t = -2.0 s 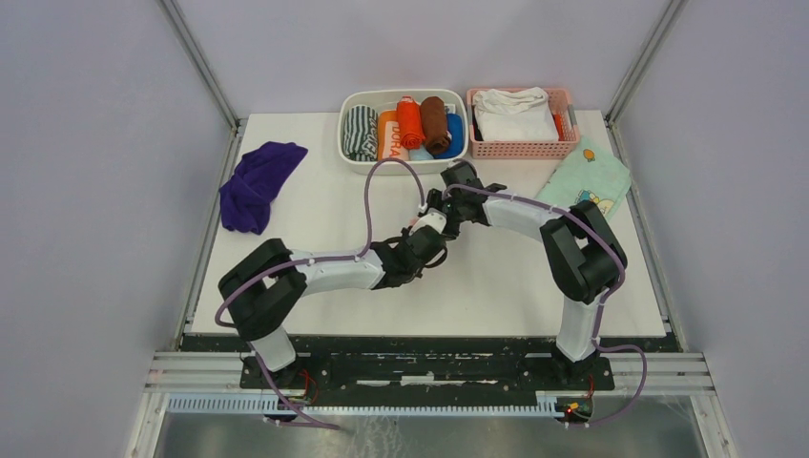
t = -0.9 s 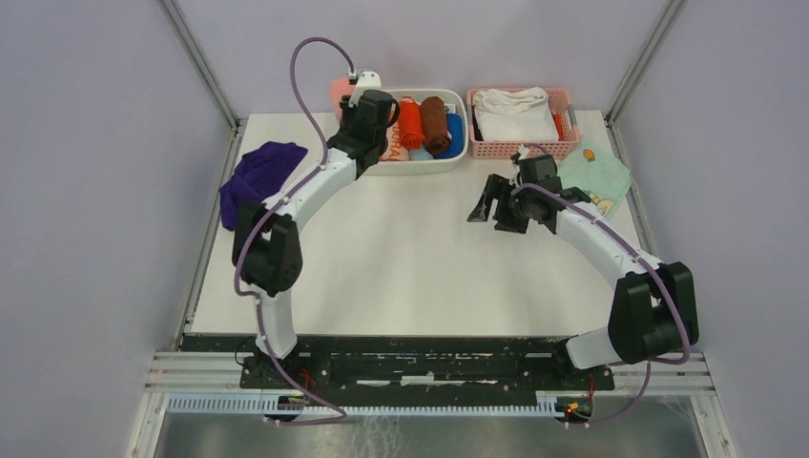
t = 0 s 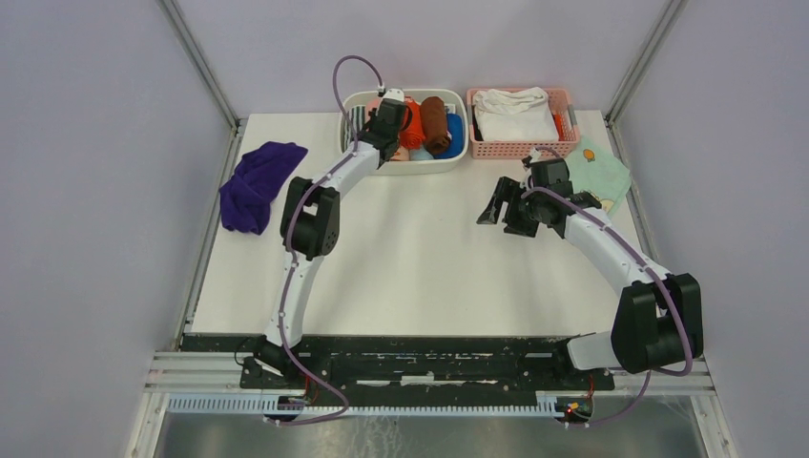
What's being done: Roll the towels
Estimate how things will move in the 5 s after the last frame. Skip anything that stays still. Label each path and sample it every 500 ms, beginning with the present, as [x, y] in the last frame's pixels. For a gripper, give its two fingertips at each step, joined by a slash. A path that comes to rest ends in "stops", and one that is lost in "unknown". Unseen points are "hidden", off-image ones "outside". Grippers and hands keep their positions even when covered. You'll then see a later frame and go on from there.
purple towel: [258, 186] [258, 186] [258, 186] [258, 186] [258, 186] [258, 186] [264, 188] [333, 219] [431, 245] [448, 250] [444, 249]
robot's left gripper: [377, 137]/[382, 138] [379, 139]/[384, 139] [375, 141]/[389, 141] [370, 138]/[393, 137] [334, 135]/[365, 131] [255, 162]/[283, 152] [270, 191]/[285, 185] [339, 229]/[352, 224] [446, 253]/[465, 260] [398, 252]/[423, 259] [370, 265]/[394, 266]
robot's right gripper: [480, 220]/[503, 229] [479, 222]/[502, 230] [478, 224]/[500, 233] [477, 223]/[499, 232] [479, 219]/[505, 226] [484, 217]/[512, 222] [485, 218]/[514, 222] [485, 218]/[514, 221] [487, 218]/[516, 221] [493, 239]/[518, 244] [491, 277]/[511, 280]

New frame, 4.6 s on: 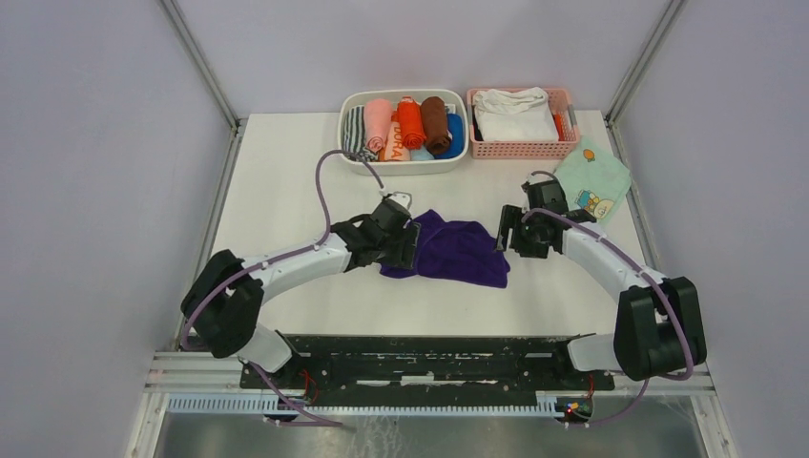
purple towel: [446, 249] [444, 249] [439, 247] [398, 207] [398, 194] [427, 219] [423, 217] [412, 218] [412, 218] [410, 217] [395, 213]
robot's left gripper: [386, 253]/[412, 258] [374, 265]/[397, 265] [379, 254]/[379, 254] [314, 182]/[314, 182] [317, 175]/[317, 175] [369, 229]/[371, 228] [364, 200]/[386, 194] [312, 211]/[331, 200] [318, 203]/[328, 197] [325, 203]/[325, 203] [284, 156]/[284, 156]
robot's right gripper: [494, 249]/[518, 254] [489, 281]/[508, 283] [501, 267]/[501, 267] [529, 189]/[529, 189] [524, 173]/[524, 173] [522, 182]/[522, 182] [513, 165]/[524, 170] [496, 209]/[513, 214] [491, 223]/[509, 228] [491, 221]/[509, 226] [482, 219]/[498, 225]

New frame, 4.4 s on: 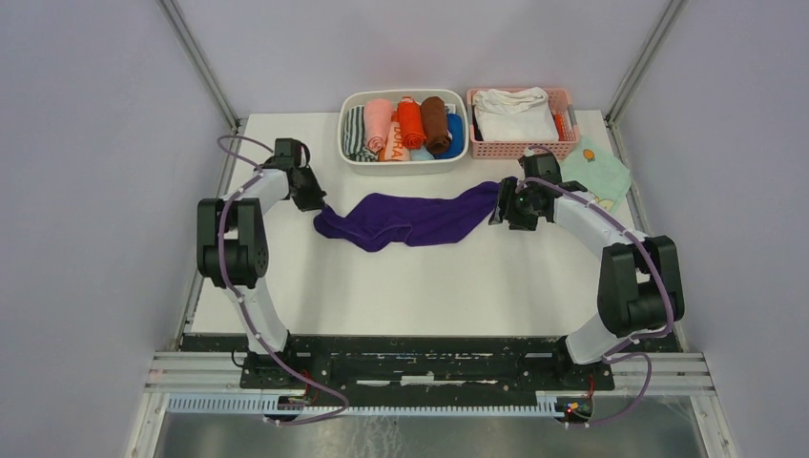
purple towel: [412, 218] [397, 214] [382, 210] [371, 206] [383, 207] [396, 213] [397, 214] [404, 214] [409, 220] [395, 205] [402, 209]
robot's left gripper: [326, 205]/[326, 205] [283, 153]/[283, 153] [294, 179]/[294, 179] [280, 159]/[280, 159] [247, 147]/[247, 147] [282, 195]/[282, 195] [281, 195]/[281, 195] [280, 195]/[280, 195] [278, 196]/[278, 196] [255, 168]/[255, 168] [268, 202]/[268, 202]
robot's right gripper: [491, 221]/[509, 226] [484, 219]/[501, 225] [449, 212]/[463, 220] [445, 210]/[445, 211] [494, 173]/[504, 174] [489, 224]/[504, 225] [481, 218]/[494, 222] [493, 226]/[500, 228] [522, 224]/[522, 224] [517, 165]/[517, 165] [520, 223]/[525, 225]

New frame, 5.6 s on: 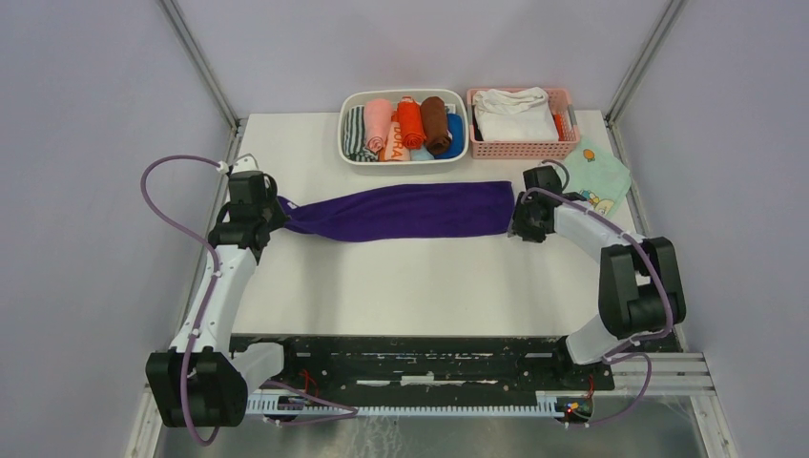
purple towel: [404, 211] [404, 211] [404, 211] [404, 211] [404, 213] [404, 213] [403, 199] [396, 226] [406, 245] [403, 221] [399, 194]
robot's left gripper: [277, 213]/[277, 213] [277, 213]/[277, 213] [277, 214]/[277, 214] [277, 214]/[277, 214] [276, 214]/[276, 214] [275, 214]/[275, 214] [244, 167]/[244, 167] [202, 179]/[202, 179] [280, 189]/[280, 189] [281, 177]/[281, 177] [262, 152]/[262, 152]
robot's right gripper: [512, 233]/[523, 237] [509, 227]/[522, 233] [508, 222]/[522, 229] [510, 228]/[521, 233] [515, 231]/[519, 233] [517, 231]/[517, 231] [565, 173]/[565, 173] [586, 190]/[586, 190] [535, 190]/[535, 190] [535, 168]/[535, 168] [537, 154]/[537, 154]

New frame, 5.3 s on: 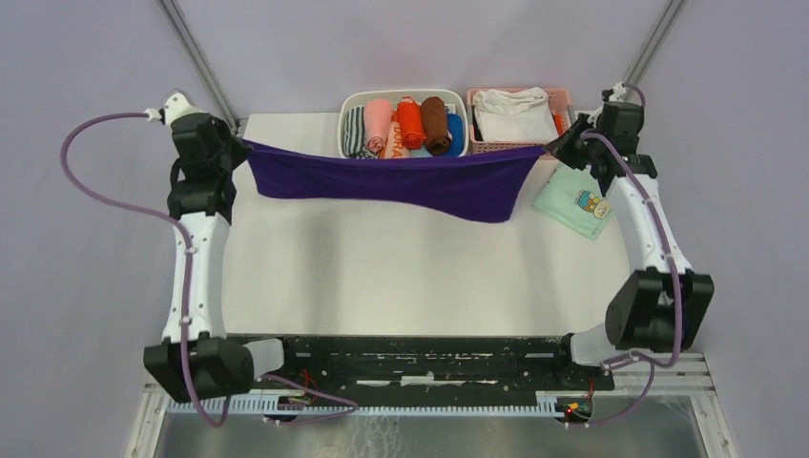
purple towel: [397, 180] [392, 199] [403, 229] [410, 228] [410, 224] [410, 232] [409, 237] [406, 222] [402, 224] [402, 236] [403, 237]
robot's left gripper: [237, 139]/[237, 139] [198, 145]/[198, 145] [284, 190]/[284, 190] [290, 178]/[290, 178] [281, 183]/[281, 183] [279, 202]/[279, 202] [266, 221]/[266, 221] [258, 181]/[258, 181] [258, 185]/[258, 185] [257, 218]/[257, 218] [266, 251]/[266, 251]
robot's right gripper: [547, 147]/[547, 147] [565, 160]/[565, 160] [532, 175]/[532, 175] [531, 162]/[531, 162] [533, 172]/[533, 172] [540, 192]/[540, 192] [551, 214]/[551, 214] [549, 174]/[549, 174] [547, 174]/[547, 174] [547, 212]/[547, 212] [540, 250]/[540, 250]

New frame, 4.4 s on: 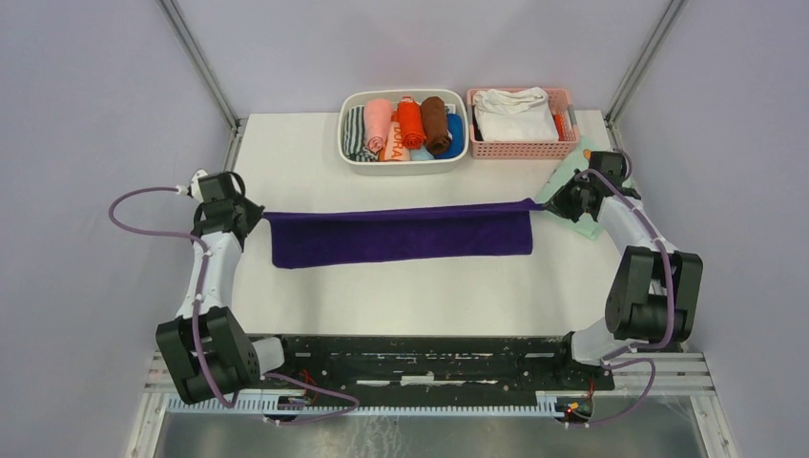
robot's left gripper: [256, 214]/[256, 214] [267, 251]/[267, 251] [262, 245]/[262, 245] [263, 257]/[268, 251] [266, 228]/[279, 214] [275, 245]/[286, 235] [274, 245]/[286, 233] [272, 245]/[285, 233] [269, 247]/[284, 233] [275, 264]/[287, 252] [265, 274]/[274, 261]
robot's right gripper: [547, 206]/[547, 206] [540, 249]/[540, 249] [540, 243]/[540, 243] [534, 256]/[539, 261] [527, 222]/[534, 228] [517, 217]/[523, 222] [516, 211]/[523, 217] [507, 247]/[515, 254] [522, 249]/[531, 257] [525, 253]/[534, 260] [529, 255]/[540, 263]

